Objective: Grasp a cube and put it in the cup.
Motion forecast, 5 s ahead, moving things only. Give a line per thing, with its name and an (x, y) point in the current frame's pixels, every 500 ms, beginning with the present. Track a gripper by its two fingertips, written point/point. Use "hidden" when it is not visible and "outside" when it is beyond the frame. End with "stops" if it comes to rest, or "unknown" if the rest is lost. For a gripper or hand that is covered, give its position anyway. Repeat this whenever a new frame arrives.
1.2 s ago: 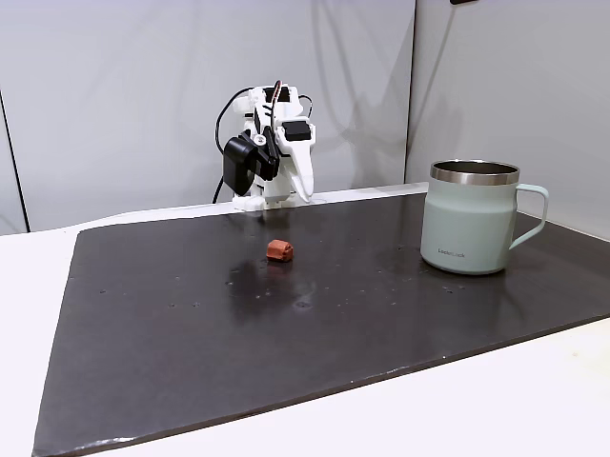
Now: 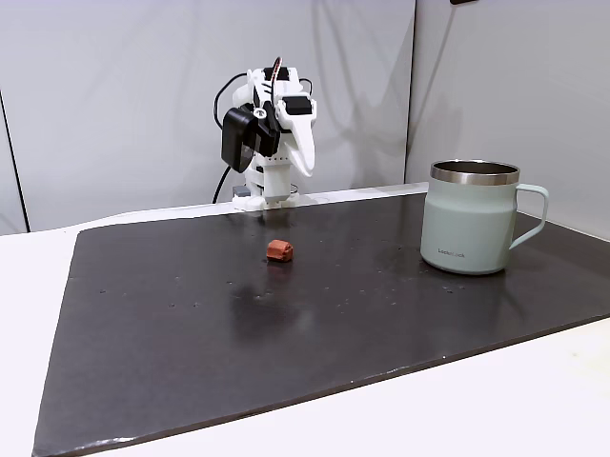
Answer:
small red cube: (279, 250) (279, 250) (279, 250) (279, 250) (279, 250) (279, 250) (280, 250) (282, 250) (283, 248) (294, 206) (310, 139)
white robot gripper: (311, 171)/(309, 176) (302, 158)/(301, 162) (294, 169)/(294, 172) (286, 198)/(287, 200) (274, 216)/(282, 212) (269, 234)/(283, 225) (274, 253)/(286, 240) (275, 259)/(286, 245) (277, 256)/(287, 244) (289, 212)/(295, 204) (307, 141)/(310, 138)

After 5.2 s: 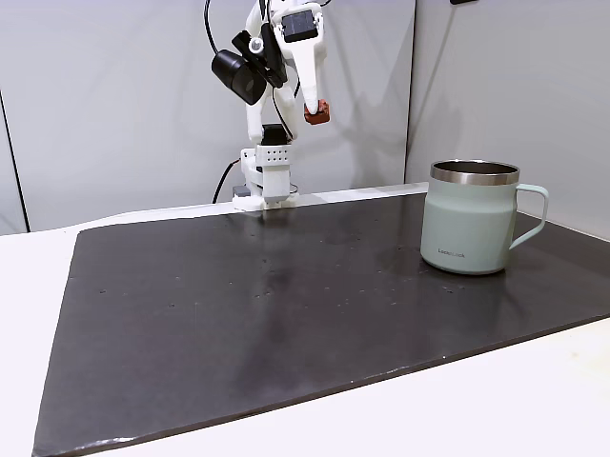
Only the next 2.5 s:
small red cube: (316, 112) (368, 114) (437, 133) (491, 149) hidden hidden
white robot gripper: (314, 113)/(315, 111) (368, 114)/(364, 115) (442, 132)/(430, 137) (502, 147)/(483, 155) (505, 143)/(476, 157) (508, 140)/(474, 158)

